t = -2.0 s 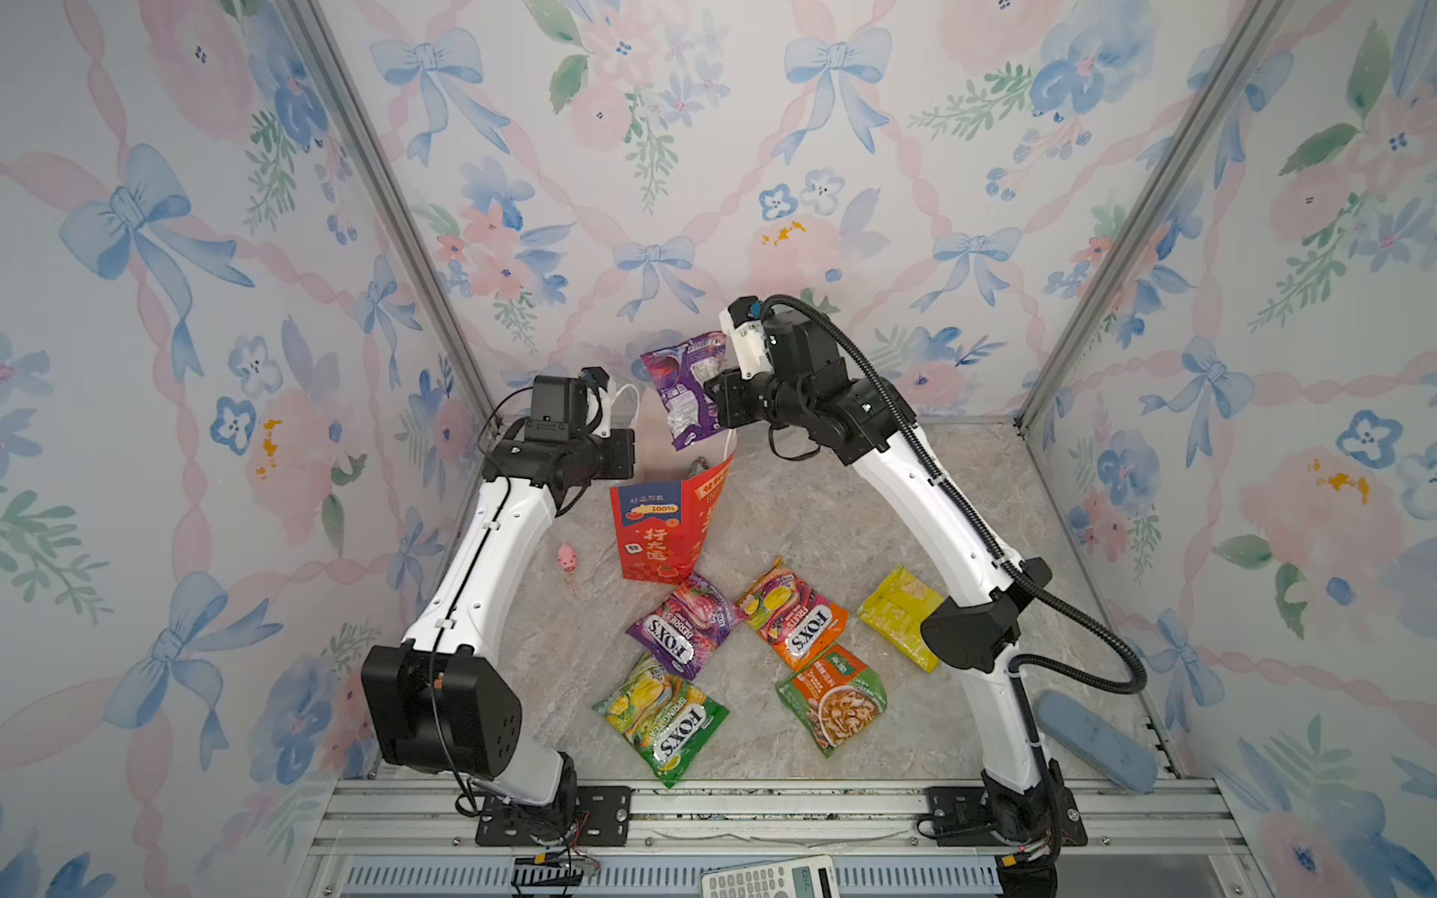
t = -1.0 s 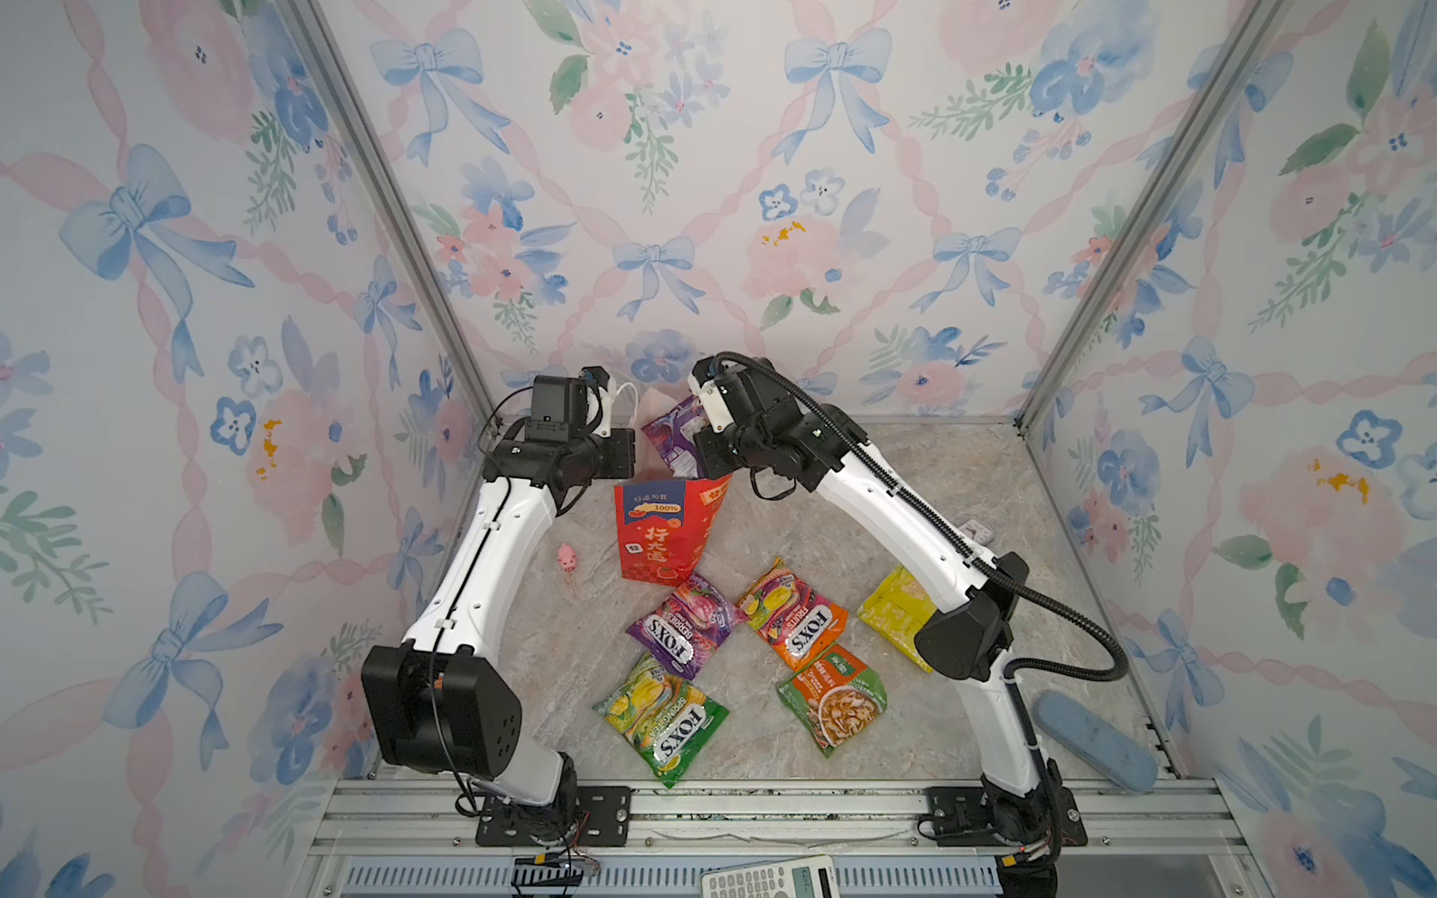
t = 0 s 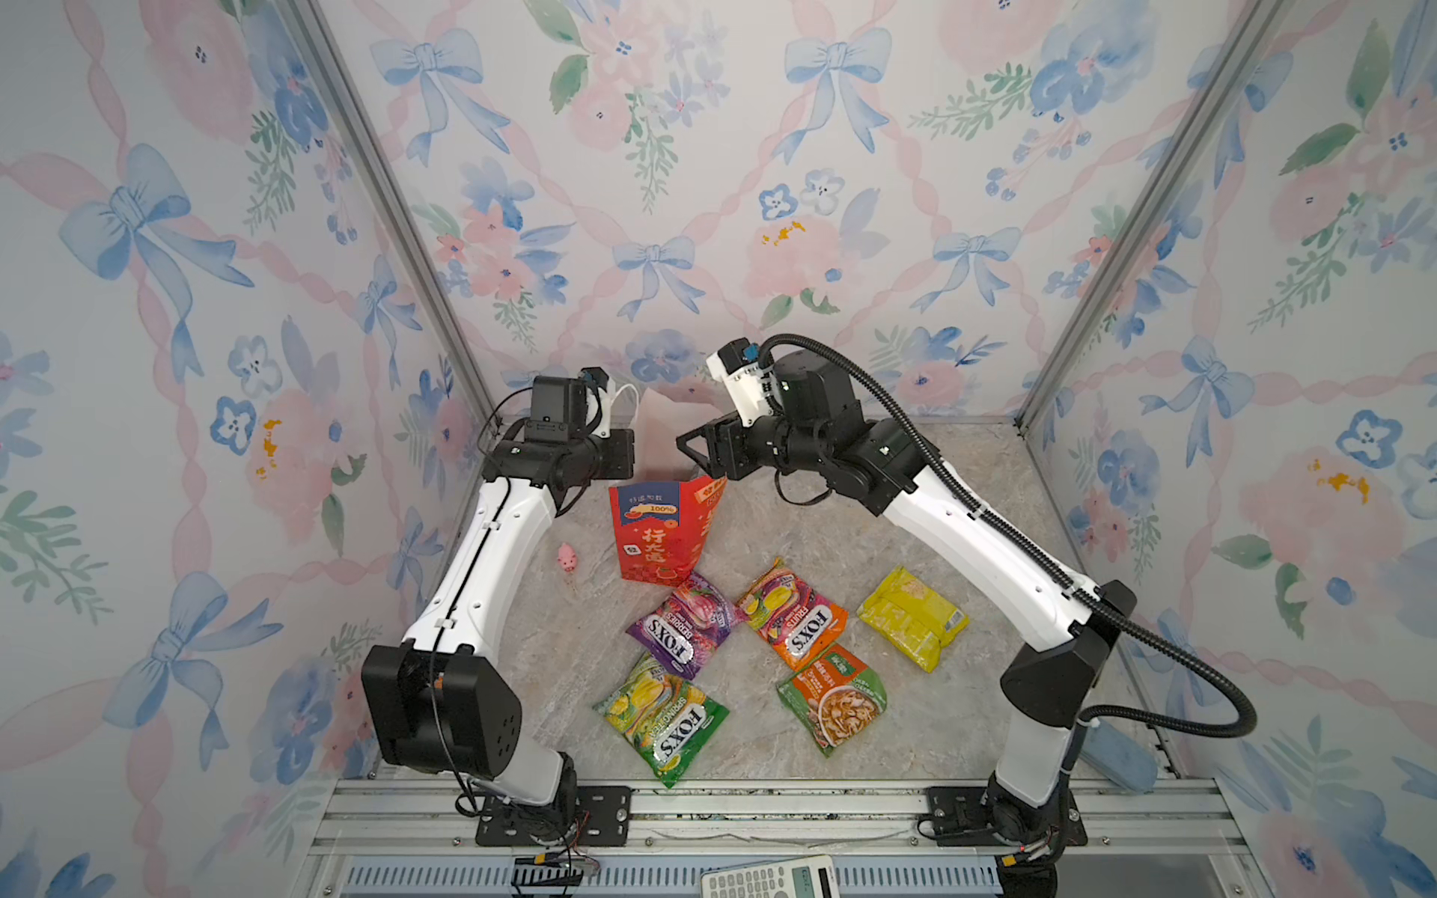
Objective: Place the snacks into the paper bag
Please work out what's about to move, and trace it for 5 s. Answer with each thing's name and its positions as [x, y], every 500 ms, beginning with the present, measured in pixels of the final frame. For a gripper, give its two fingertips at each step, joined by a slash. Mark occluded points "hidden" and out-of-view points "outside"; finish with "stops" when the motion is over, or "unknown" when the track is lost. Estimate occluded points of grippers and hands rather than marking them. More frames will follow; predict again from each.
purple Fox's candy bag: [685, 624] [685, 624] [685, 624] [685, 624] [685, 624] [686, 622] [701, 605] [741, 560] [765, 485] [776, 391] [752, 346]
robot's right gripper: [678, 443]/[708, 428] [726, 557]/[765, 527] [729, 619]/[759, 597] [734, 622]/[758, 611] [723, 615]/[745, 607] [724, 616]/[736, 612] [735, 586]/[736, 586] [757, 552]/[758, 552] [782, 488]/[783, 487] [800, 383]/[801, 382] [763, 329]/[764, 328]

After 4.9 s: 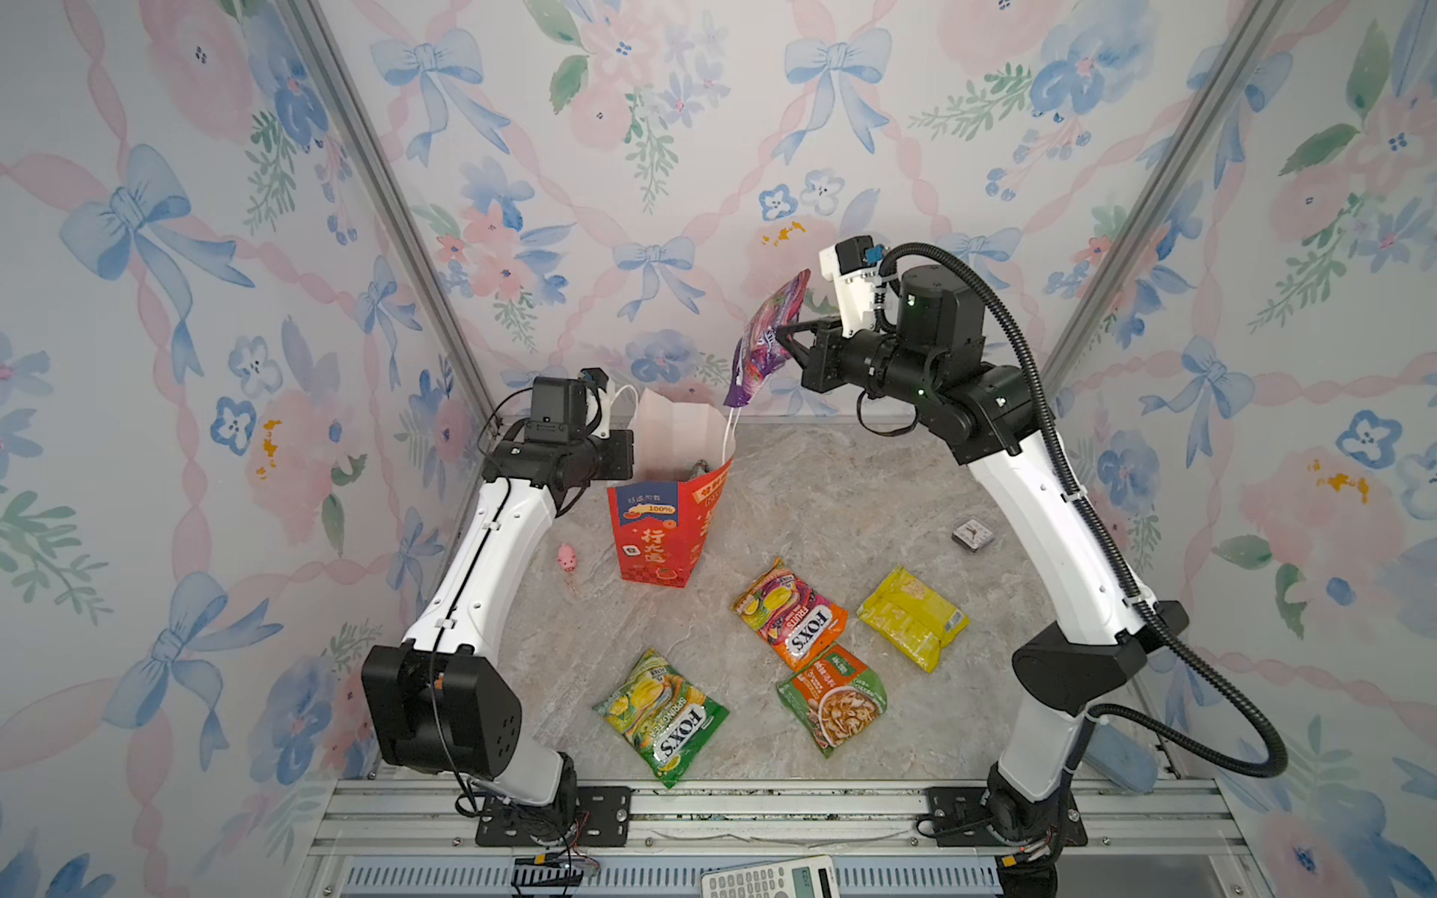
purple Fox's candy bag: [766, 339] [696, 375] [682, 426] [676, 444] [671, 471] [664, 479] stops
green and yellow Fox's candy bag: [662, 716] [662, 716] [662, 716] [662, 716] [662, 716] [662, 716] [662, 716] [662, 716] [662, 716] [662, 716] [677, 691]
robot's right gripper: [778, 333]/[779, 332] [713, 362]/[714, 362] [690, 412]/[691, 412] [672, 430]/[673, 430] [653, 432]/[676, 425] [671, 420]/[698, 408] [696, 502]/[721, 488] [697, 639]/[718, 618] [666, 716]/[691, 665] [648, 731]/[668, 673] [657, 711]/[682, 657]

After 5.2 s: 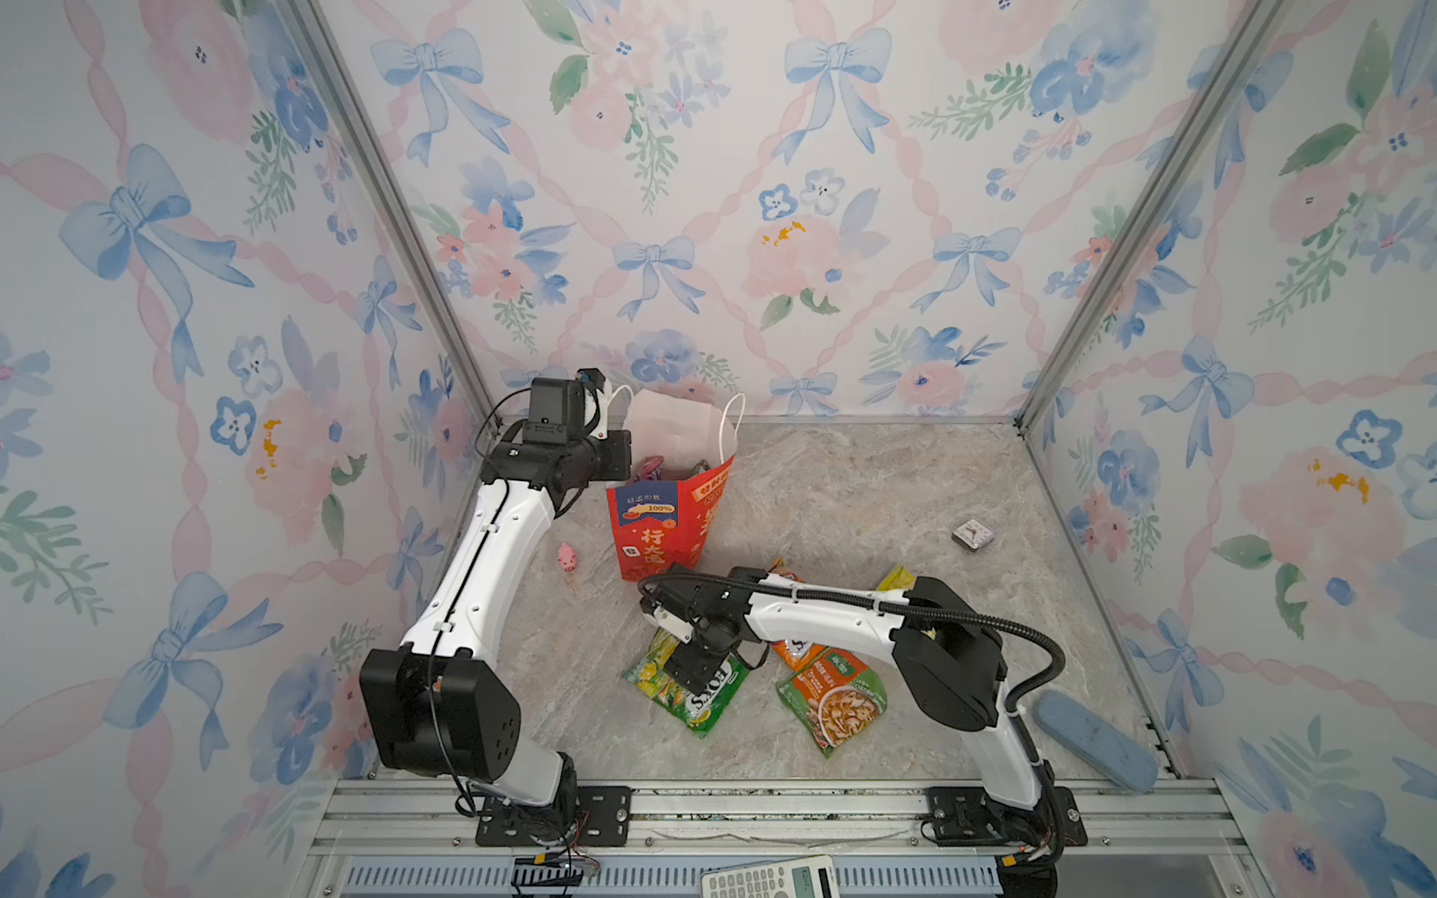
green and yellow Fox's candy bag: [687, 673] [716, 644] [716, 644] [716, 644] [714, 645] [712, 646] [710, 645] [718, 633] [743, 597] [782, 519] [792, 430]
robot's right gripper: [681, 680]/[710, 637] [707, 641]/[740, 614] [707, 630]/[738, 609] [712, 629]/[736, 614] [713, 634]/[734, 621] [717, 630]/[743, 614] [718, 632]/[729, 625] [724, 613]/[725, 613] [745, 577]/[746, 576] [794, 507]/[795, 507] [827, 390]/[828, 390]

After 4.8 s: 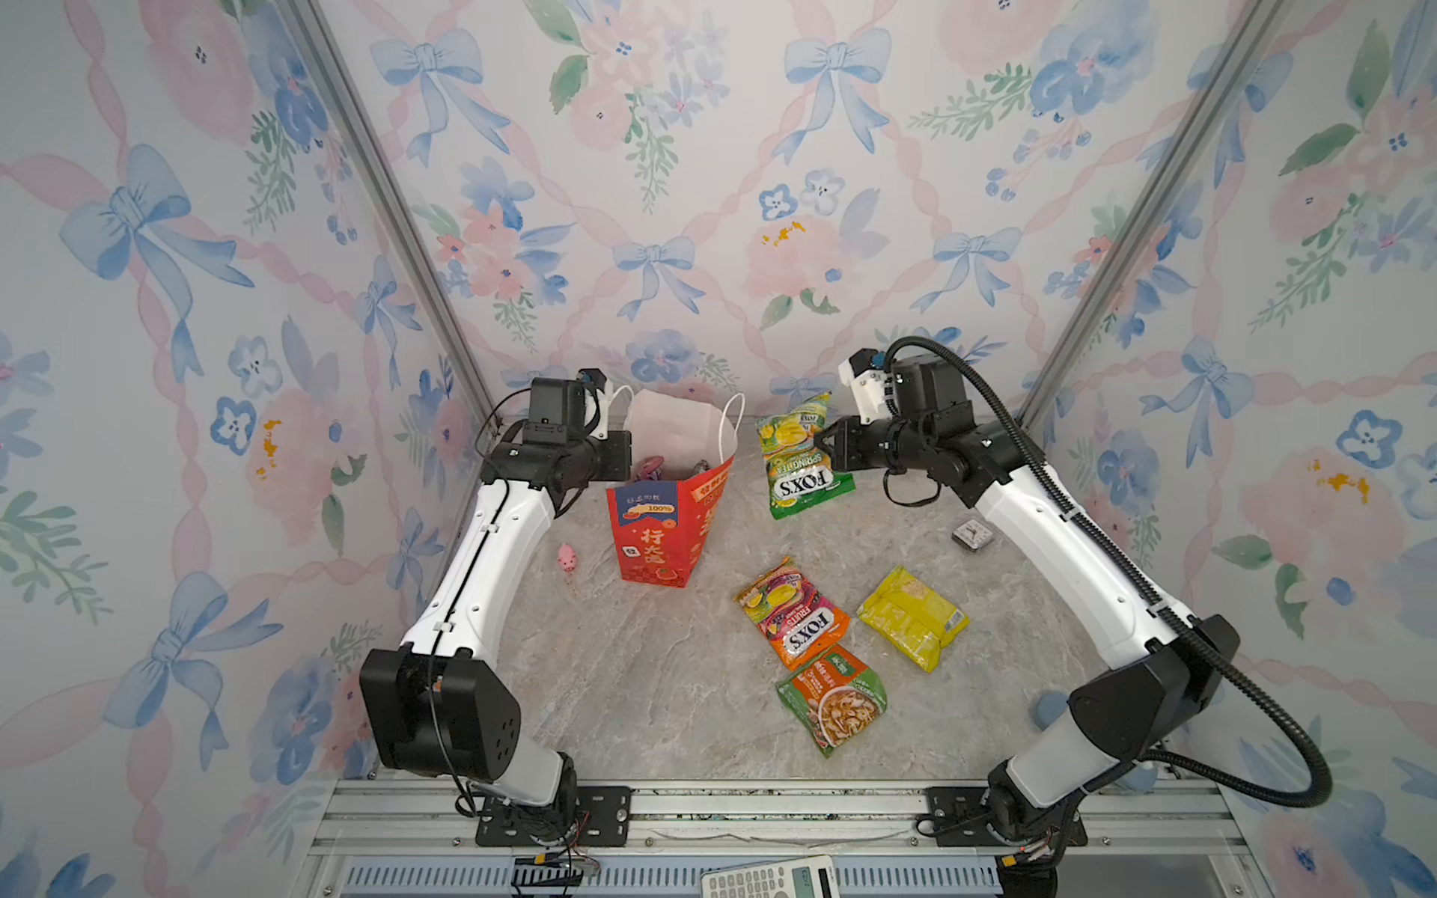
green and yellow Fox's candy bag: [804, 456] [773, 392] [689, 370] [679, 383] [669, 408] [662, 429] [662, 435] [665, 436] [665, 438] [659, 445] [661, 463]
robot's right gripper: [817, 439]/[818, 439] [817, 350]/[819, 349] [711, 355]/[712, 355] [694, 368]/[696, 368] [684, 390]/[685, 390] [669, 414]/[670, 414] [671, 424]/[672, 424] [678, 412]/[679, 412] [677, 425]/[678, 425] [668, 431]/[669, 431] [670, 448]/[671, 448]

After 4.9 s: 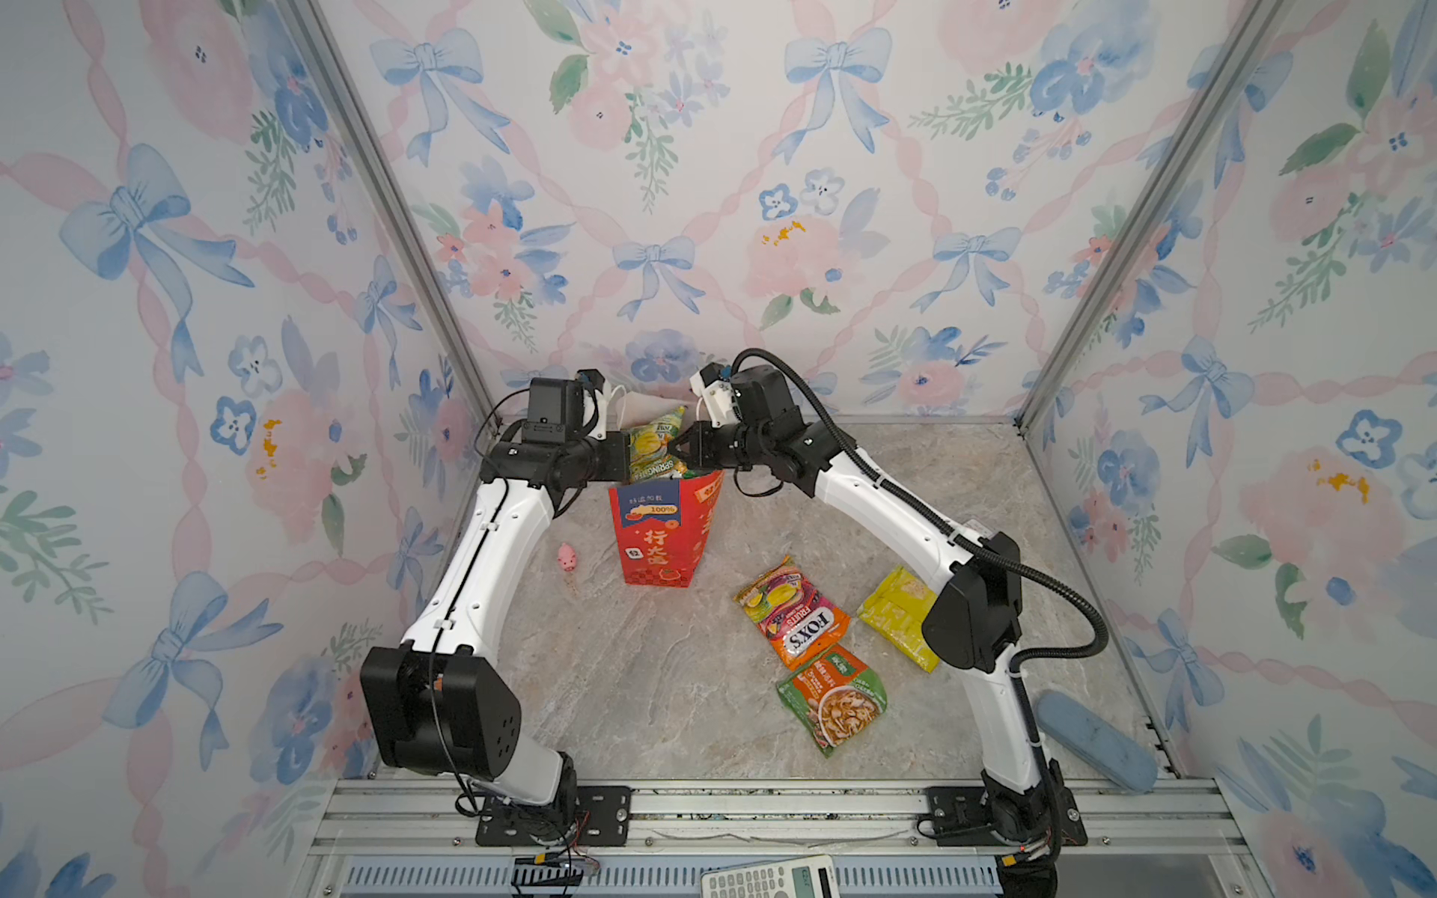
orange Fox's candy bag: [790, 613] [790, 613] [790, 613] [790, 613] [790, 613] [790, 613] [778, 613] [774, 579] [779, 527] [759, 502] [721, 488]
robot's right gripper: [668, 447]/[669, 447] [668, 423]/[692, 424] [684, 437]/[706, 432] [772, 515]/[794, 508] [802, 572]/[827, 572] [801, 592]/[825, 592] [788, 591]/[796, 593] [784, 574]/[785, 574] [781, 501]/[782, 501] [775, 482]/[776, 482] [734, 467]/[735, 466]

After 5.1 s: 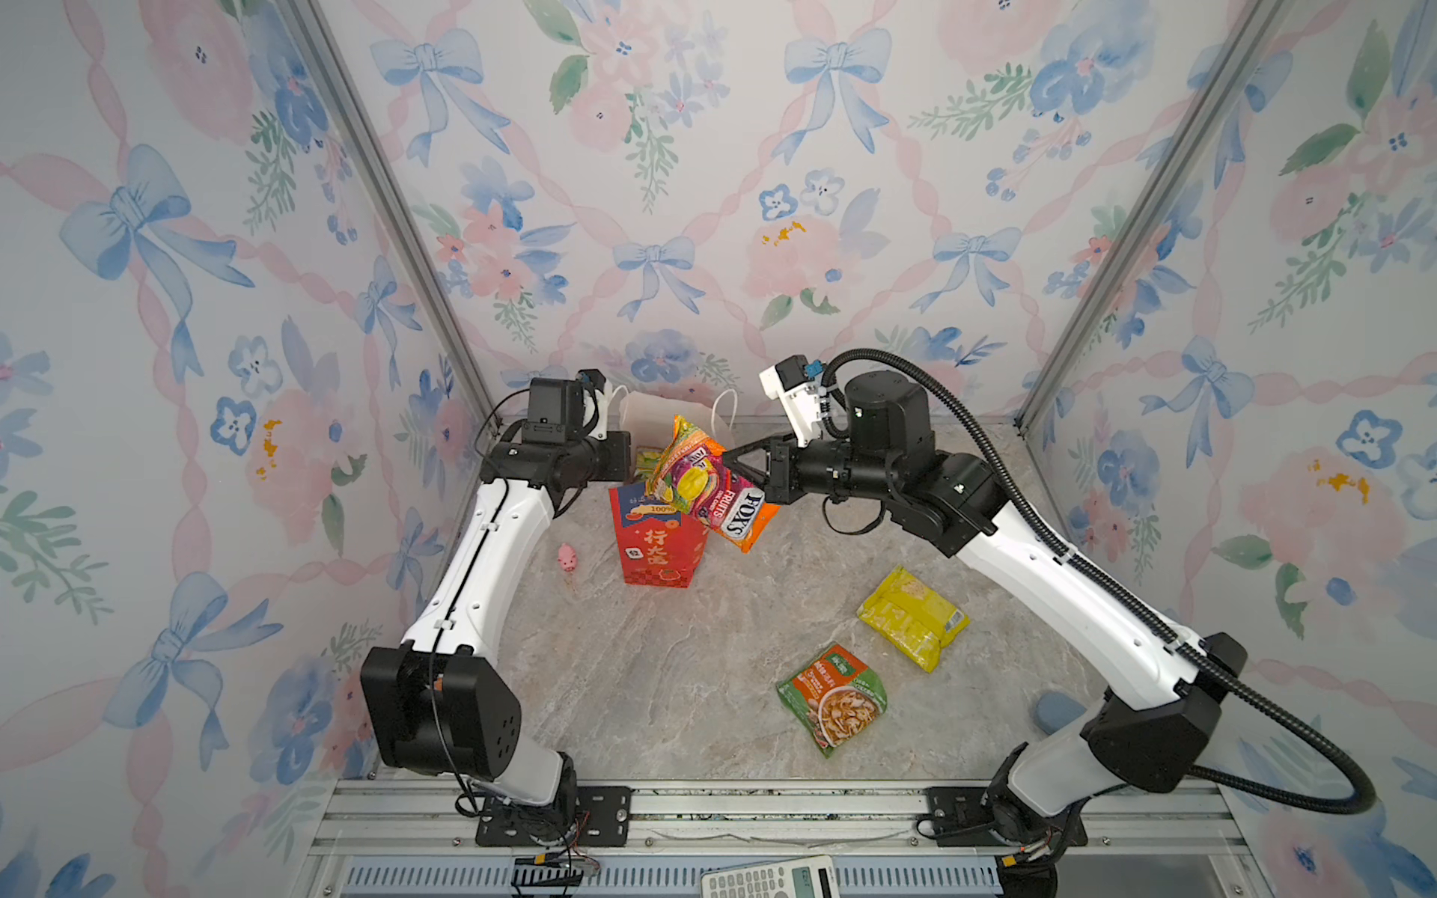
orange Fox's candy bag: [714, 485] [678, 436] [685, 388] [677, 404] [674, 422] [672, 431] [677, 444] stops
robot's right gripper: [724, 458]/[725, 458] [683, 412]/[684, 412] [694, 363]/[696, 363] [675, 376]/[676, 376] [676, 418]/[677, 419] [671, 405]/[673, 405] [659, 401]/[681, 405] [665, 406]/[686, 405] [783, 485]/[814, 487] [890, 570]/[939, 593] [902, 606]/[948, 637]

